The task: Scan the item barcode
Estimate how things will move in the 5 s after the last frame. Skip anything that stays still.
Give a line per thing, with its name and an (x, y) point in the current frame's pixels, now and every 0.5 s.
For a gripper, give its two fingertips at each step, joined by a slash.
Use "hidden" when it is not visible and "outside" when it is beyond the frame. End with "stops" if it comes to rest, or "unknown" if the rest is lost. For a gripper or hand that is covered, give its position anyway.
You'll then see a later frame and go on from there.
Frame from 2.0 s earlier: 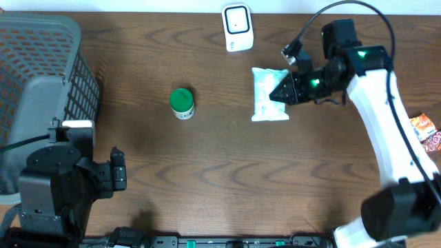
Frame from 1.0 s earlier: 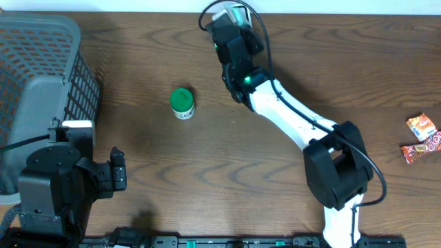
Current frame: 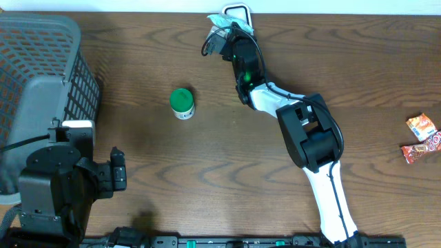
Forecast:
light teal wipes packet: (231, 25) (224, 35) (229, 27) (234, 30) (217, 65) (214, 70) (214, 70) (217, 70) (221, 70) (277, 81) (370, 100)
right gripper: (232, 25)/(237, 25) (226, 38)/(231, 37) (228, 31)/(233, 30) (232, 33)/(238, 31) (223, 52)/(239, 44) (216, 67)/(232, 49) (194, 76)/(230, 65) (197, 79)/(232, 72) (210, 78)/(225, 73) (270, 83)/(278, 81) (362, 97)/(370, 97)

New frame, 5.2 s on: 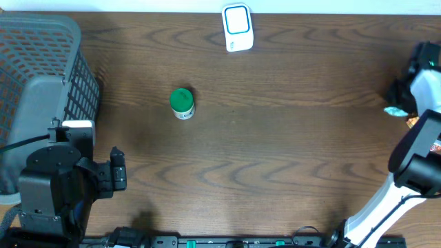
light teal wipes packet: (401, 106) (403, 110) (406, 114) stops
white jar with green lid: (182, 103) (182, 103) (182, 103) (182, 103) (182, 103) (182, 103) (186, 105) (211, 105) (237, 104) (243, 104) (243, 104)
small orange packet: (422, 127) (426, 130) (430, 133) stops
red candy bar: (424, 147) (427, 149) (430, 151) stops
right gripper: (393, 102)/(400, 102) (325, 90)/(333, 83) (256, 77)/(266, 64) (192, 95)/(202, 77) (179, 100)/(200, 88) (165, 106)/(198, 99) (174, 106)/(199, 100) (200, 103)/(222, 99) (223, 101)/(252, 99) (229, 102)/(260, 102) (229, 104)/(257, 107)

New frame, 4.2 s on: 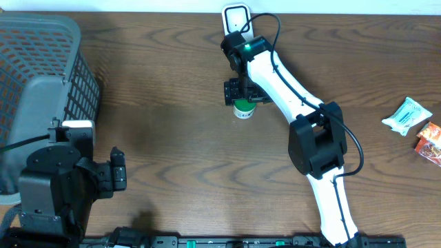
white jar with green lid: (244, 104) (243, 104) (242, 105) (247, 108) (257, 115) (260, 120) (262, 121) (257, 102) (249, 72) (244, 45) (249, 29)
right gripper: (229, 101)/(262, 99) (229, 103)/(259, 104) (229, 104)/(256, 109) (235, 108)/(260, 113) (246, 114)/(269, 118) (248, 121)/(272, 125) (249, 122)/(274, 126) (245, 105)/(268, 106) (239, 77)/(260, 73) (235, 52)/(255, 44) (240, 37)/(260, 30)

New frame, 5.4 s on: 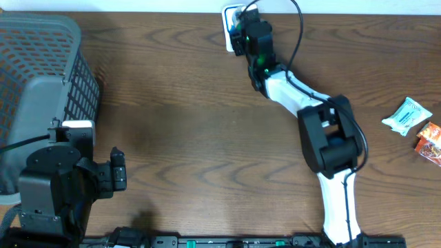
light teal wipes packet: (407, 116) (407, 116) (407, 116) (407, 116) (407, 116) (406, 116) (404, 116) (396, 116) (390, 116) stops
white jar with green lid: (241, 19) (240, 17) (257, 17) hidden hidden hidden hidden hidden (427, 121) hidden (427, 121)
small orange packet: (431, 134) (431, 134) (431, 134) hidden (431, 134) (431, 135) (429, 137) (427, 149) (425, 158) hidden (425, 158)
red candy bar: (431, 152) (431, 152) (431, 152) (431, 152) (431, 152) (431, 153) (429, 154) hidden hidden hidden (438, 184)
right gripper: (232, 28)/(252, 20) (231, 23)/(250, 16) (249, 23)/(268, 15) (315, 47)/(333, 40) (396, 73)/(413, 69) (423, 90)/(440, 94) (424, 108)/(440, 122) outside outside (326, 37)/(340, 13) (258, 54)/(260, 26)

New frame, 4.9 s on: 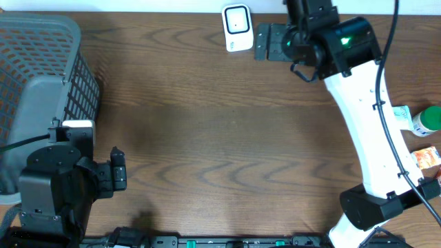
left gripper: (50, 148)/(115, 148) (50, 148)/(115, 148) (50, 148)/(115, 148) (50, 148)/(115, 148) (50, 148)/(115, 148) (50, 148)/(115, 148) (50, 148)/(115, 148) (50, 148)/(115, 148) (48, 144)/(115, 143) (45, 134)/(114, 132) (75, 134)/(132, 133)
right gripper: (258, 55)/(260, 27) (258, 51)/(260, 22) (282, 41)/(286, 11) (344, 47)/(380, 33) (378, 92)/(430, 99) (364, 125)/(409, 137) (345, 133)/(388, 143) (334, 137)/(377, 144) stops

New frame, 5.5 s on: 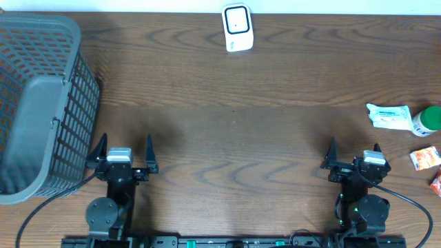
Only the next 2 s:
left gripper: (105, 134)/(150, 134) (112, 138)/(154, 138) stops

